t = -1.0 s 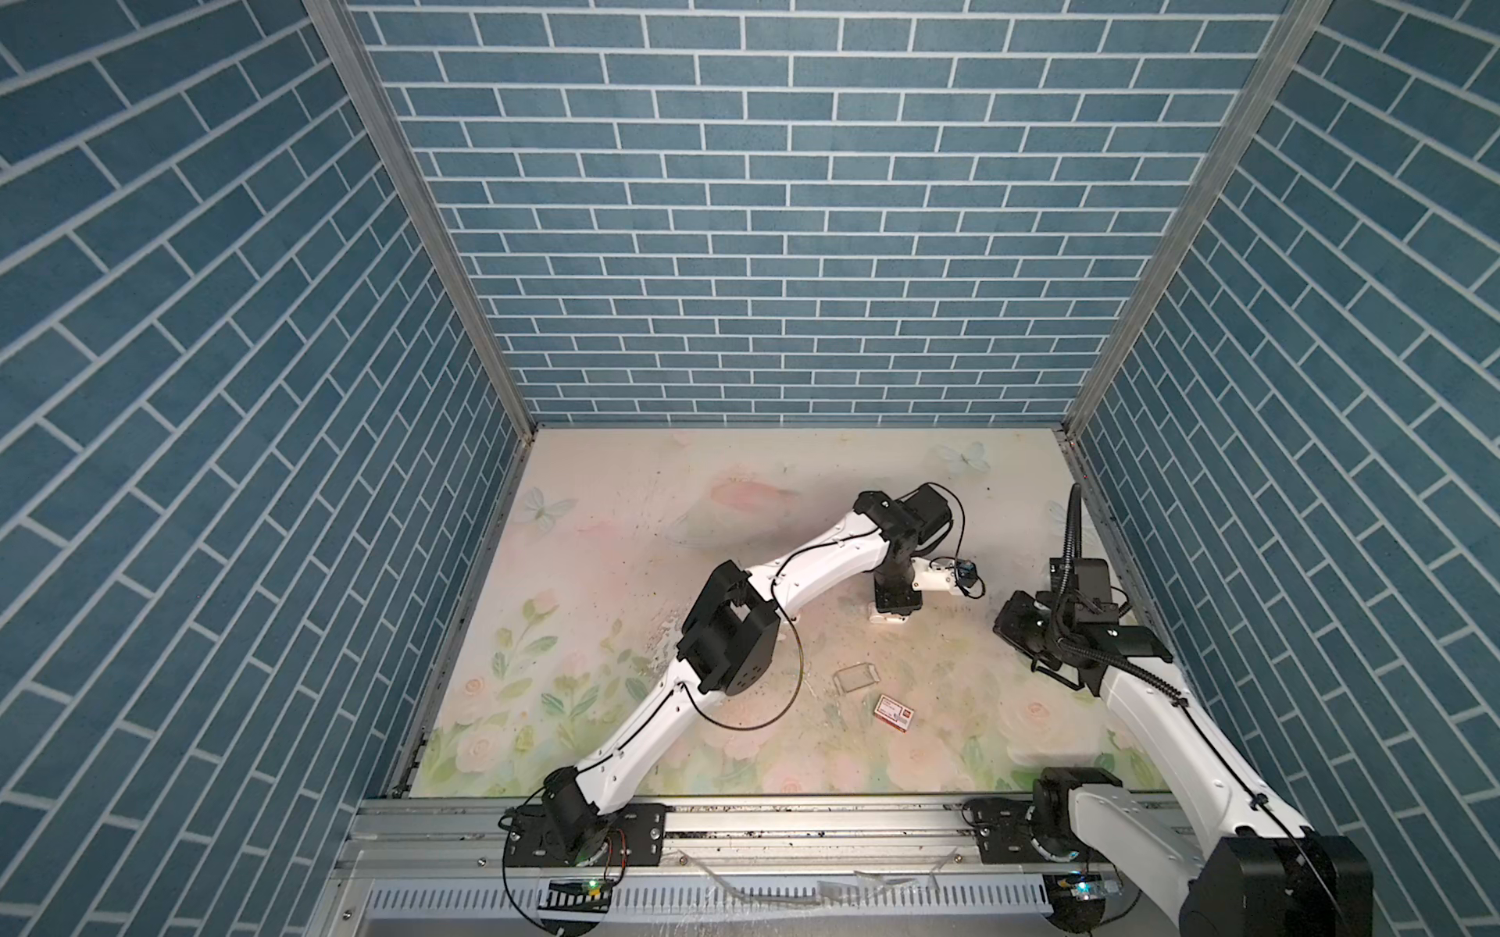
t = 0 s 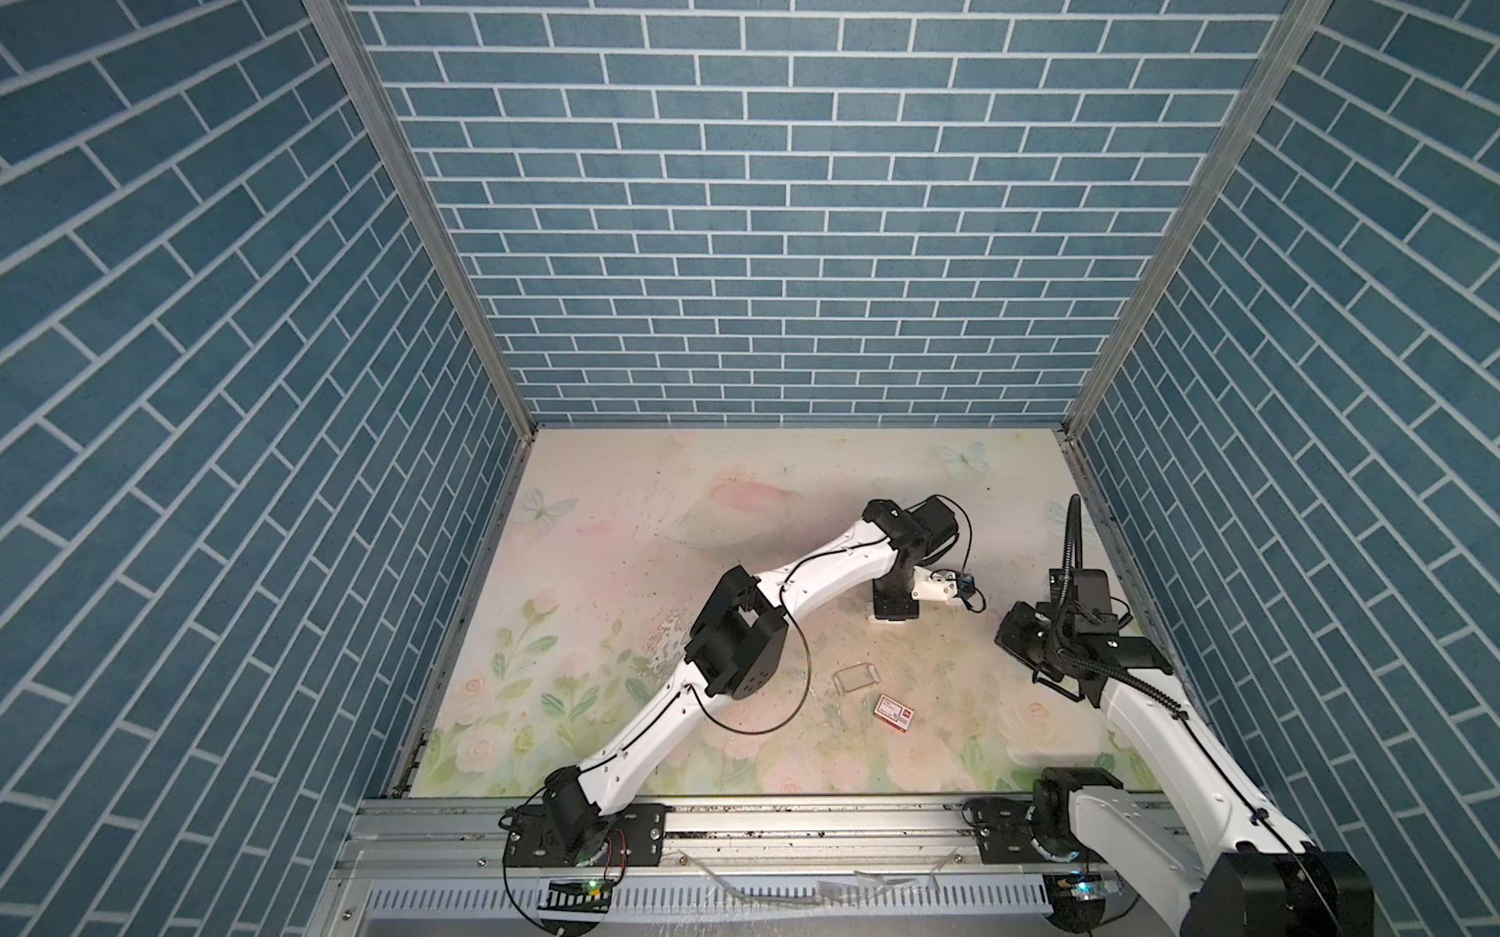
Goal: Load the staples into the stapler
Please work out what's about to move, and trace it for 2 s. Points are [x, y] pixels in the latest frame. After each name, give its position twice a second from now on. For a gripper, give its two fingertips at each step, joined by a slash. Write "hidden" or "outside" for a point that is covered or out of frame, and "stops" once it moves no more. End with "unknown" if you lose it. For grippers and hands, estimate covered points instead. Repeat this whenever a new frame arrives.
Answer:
robot's left gripper: [895, 604]/[896, 618] [889, 598]/[890, 616] [879, 589]/[882, 631] [779, 533]/[804, 586] [634, 535]/[685, 559]
robot's right gripper: [1001, 630]/[1006, 634] [1001, 631]/[1007, 636] [993, 619]/[1013, 633] [999, 569]/[1055, 590] [1032, 569]/[1096, 587]

